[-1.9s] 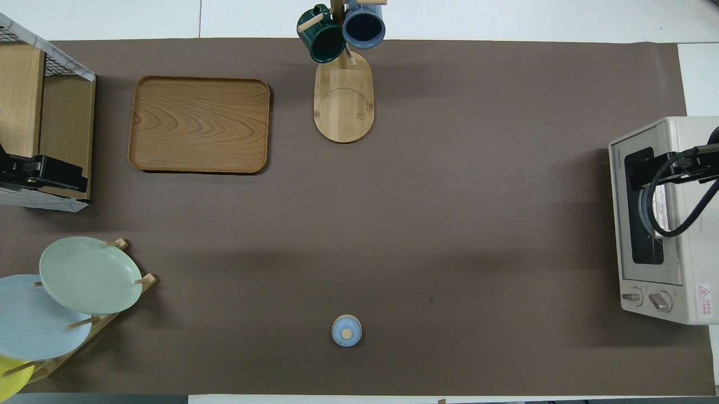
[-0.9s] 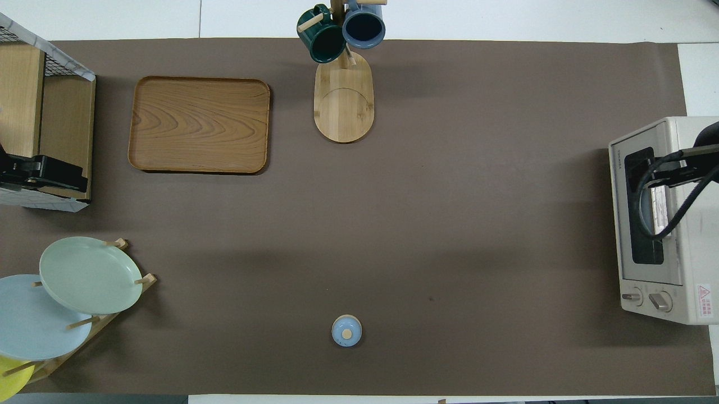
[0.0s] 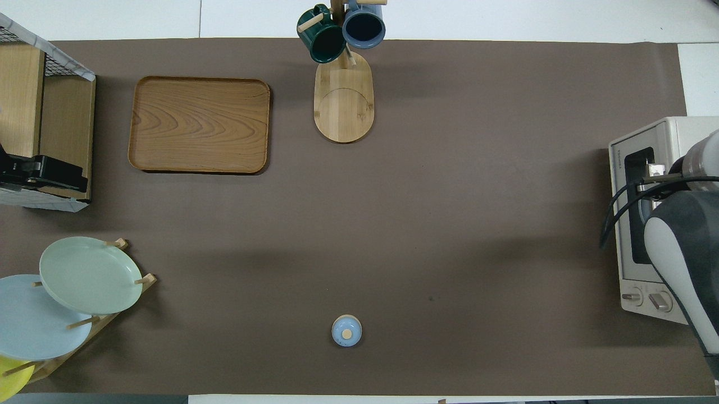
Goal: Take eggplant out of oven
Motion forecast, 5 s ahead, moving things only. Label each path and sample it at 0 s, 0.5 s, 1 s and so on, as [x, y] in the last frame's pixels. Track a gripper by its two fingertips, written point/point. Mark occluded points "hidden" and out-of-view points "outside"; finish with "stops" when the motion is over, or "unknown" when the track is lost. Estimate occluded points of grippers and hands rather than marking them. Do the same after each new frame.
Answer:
toaster oven door: [646, 204] [646, 204] [628, 206] [604, 208] [589, 209] [583, 211] stops
robot's right gripper: [659, 195]/[658, 195] [660, 203]/[659, 203] [635, 206]/[635, 206] [582, 208]/[582, 208] [545, 209]/[544, 209] [526, 211]/[526, 211] [541, 208]/[530, 208] [598, 211]/[582, 211] [597, 213]/[583, 214] [602, 212]/[588, 213] [595, 213]/[594, 213]

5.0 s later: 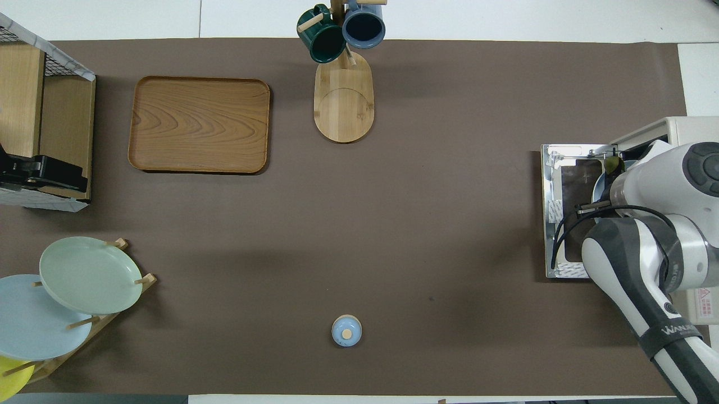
toaster oven door: [582, 211] [582, 211] [582, 211] [582, 211] [582, 211] [582, 211] [582, 211] [582, 211] [582, 211] [583, 211] [609, 208]
light blue plate: [635, 208] hidden [437, 229] [348, 235] stops
dark purple eggplant: [619, 195] hidden [423, 220] [338, 226] stops
robot's left gripper: [81, 186]/[21, 186] [81, 186]/[21, 186] [81, 186]/[21, 186] [81, 186]/[21, 186] [81, 186]/[21, 186] [81, 186]/[21, 186] [85, 187]/[25, 186] [164, 198]/[108, 187] [274, 225]/[230, 206] [333, 241]/[297, 220] [347, 245]/[314, 224]
robot's right gripper: [594, 213]/[593, 213] [513, 218]/[512, 218] [389, 244]/[388, 244] [307, 244]/[306, 244] [309, 239]/[301, 240] [369, 205]/[356, 206] [486, 202]/[486, 202] [517, 213]/[517, 213] [536, 211]/[535, 211] [539, 209]/[539, 209] [583, 202]/[582, 202]

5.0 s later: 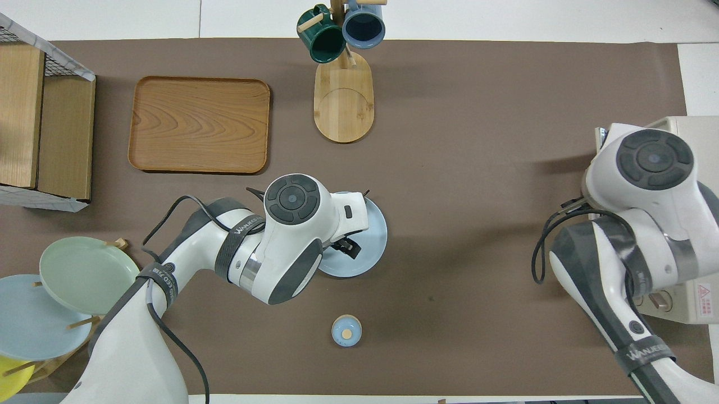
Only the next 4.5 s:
toaster oven door: [611, 208] [646, 204] stops
dark purple eggplant: [335, 226] [335, 225] [334, 223] [328, 217] [276, 179] [202, 131] [193, 117] stops
robot's left gripper: [347, 245]/[314, 224] [346, 244]/[315, 225] [340, 241]/[321, 229] [338, 240]/[325, 232] [289, 201]/[272, 196] [211, 147]/[195, 148] [203, 130]/[188, 132] [201, 127]/[173, 128] [158, 110]/[114, 114] [88, 139]/[32, 144]
robot's right gripper: [590, 201]/[589, 202] [656, 200]/[656, 201] [690, 194]/[685, 196] [683, 189]/[632, 200] [691, 180]/[630, 190] [697, 182]/[634, 188] [710, 178]/[646, 182] [707, 172]/[643, 177] stops

